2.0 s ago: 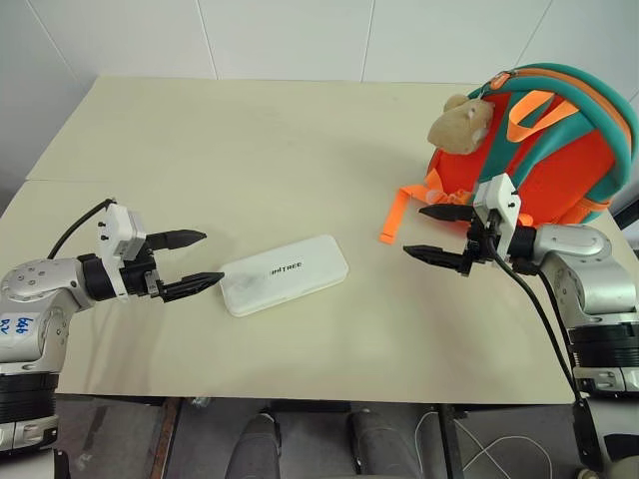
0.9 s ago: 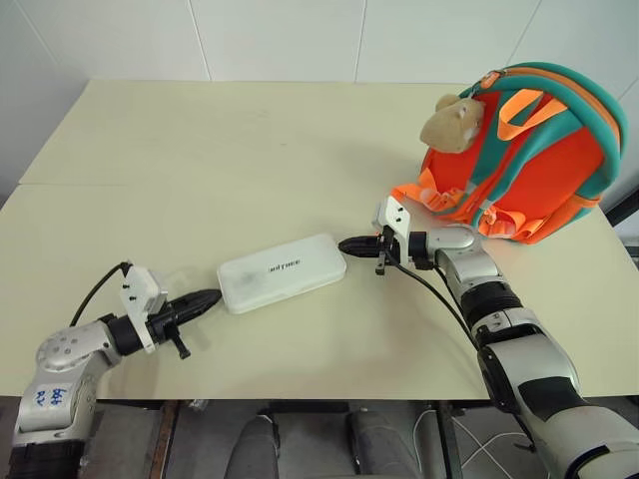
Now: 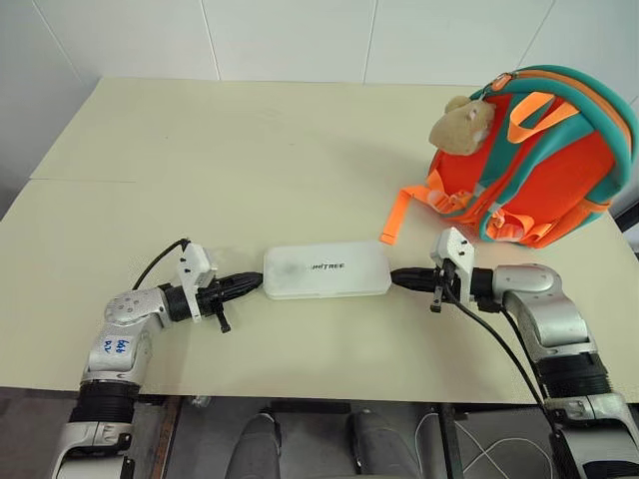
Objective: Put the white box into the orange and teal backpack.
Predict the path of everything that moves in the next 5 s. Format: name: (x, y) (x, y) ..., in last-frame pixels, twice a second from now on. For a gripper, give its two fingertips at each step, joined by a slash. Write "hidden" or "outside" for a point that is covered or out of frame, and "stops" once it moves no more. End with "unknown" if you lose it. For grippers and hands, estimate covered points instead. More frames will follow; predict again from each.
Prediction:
white box: (326, 270) (342, 274) (342, 277) (342, 277) (338, 279) (337, 281) (331, 270) (316, 258) (293, 243) (261, 237) (236, 231)
orange and teal backpack: (536, 156) (539, 157) (534, 156) (534, 156) (541, 158) (543, 159) (543, 158) (541, 157) (534, 148) (496, 161) (441, 193)
beige plush keychain: (462, 127) (464, 128) (460, 127) (460, 127) (467, 129) (469, 129) (469, 128) (467, 128) (460, 115) (397, 138) (360, 201)
left gripper: (263, 275)/(263, 279) (280, 272)/(280, 276) (244, 260)/(260, 294) (283, 283)/(279, 286) (300, 287)/(291, 291) (314, 285)/(304, 290) (311, 270)/(303, 277) (297, 260)/(291, 268) (275, 249)/(270, 256) (246, 244)/(243, 252) (223, 242)/(221, 251)
right gripper: (390, 273)/(390, 277) (405, 284)/(405, 289) (454, 264)/(436, 298) (417, 265)/(406, 301) (398, 268)/(383, 305) (396, 269)/(380, 306) (441, 246)/(415, 278) (549, 181)/(503, 201) (460, 162)/(455, 164) (402, 163)/(397, 159) (416, 229)/(410, 229)

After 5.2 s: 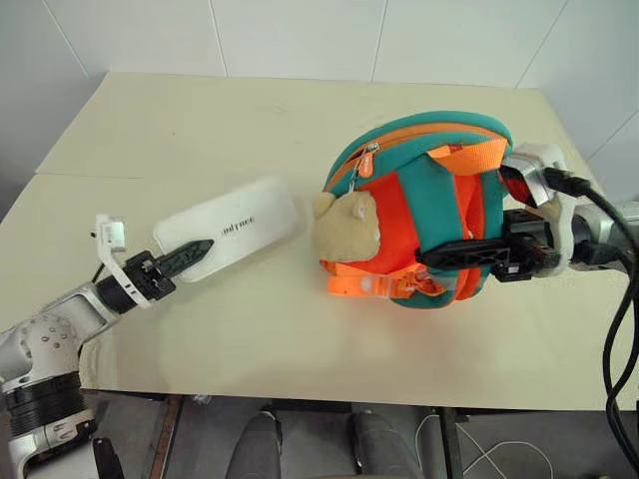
white box: (226, 229) (231, 191) (260, 174) (266, 168) (266, 164) (266, 170) (285, 180) (337, 188) (384, 195) hidden hidden
orange and teal backpack: (419, 207) (421, 208) (424, 209) (431, 209) (433, 208) (434, 206) (436, 205) (440, 211) (438, 213) (436, 214) (433, 212)
beige plush keychain: (345, 227) (347, 225) (350, 218) (356, 218) (356, 217) (358, 215) (361, 217) (355, 223) (337, 222) (338, 219) (328, 207)
left gripper: (214, 242)/(213, 250) (212, 212)/(210, 223) (239, 195)/(235, 204) (242, 189)/(237, 197) (241, 184)/(236, 192) (240, 189)/(236, 190) (258, 199)/(254, 190) (312, 204)/(306, 193) (370, 207)/(365, 195) (384, 216)/(386, 191) (337, 232)/(340, 194)
right gripper: (421, 255)/(415, 257) (406, 259)/(400, 261) (401, 263)/(395, 265) (415, 267)/(409, 269) (426, 268)/(421, 270) (431, 263)/(426, 265) (427, 255)/(422, 257) (414, 260)/(408, 262) (403, 267)/(397, 269) (396, 268)/(390, 270) (396, 265)/(390, 267)

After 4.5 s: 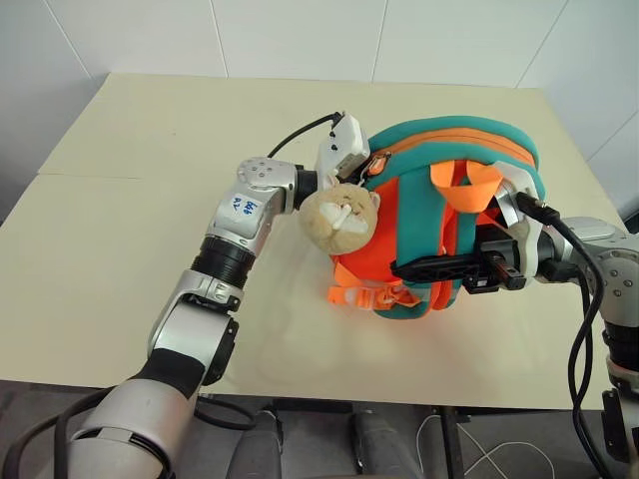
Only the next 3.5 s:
beige plush keychain: (338, 219) (328, 207) (313, 195) (290, 182) (294, 209) (306, 235) stops
left gripper: (384, 216)/(386, 191) (337, 232)/(340, 194) (301, 232)/(304, 193) (281, 207)/(283, 185) (293, 240)/(293, 225) (307, 273)/(303, 258) (291, 274)/(282, 245) (281, 284)/(269, 242)
right gripper: (396, 268)/(390, 270) (396, 265)/(390, 267) (395, 263)/(389, 265) (395, 263)/(389, 265) (392, 265)/(386, 266) (394, 265)/(388, 266) (427, 259)/(416, 277) (469, 253)/(450, 295)

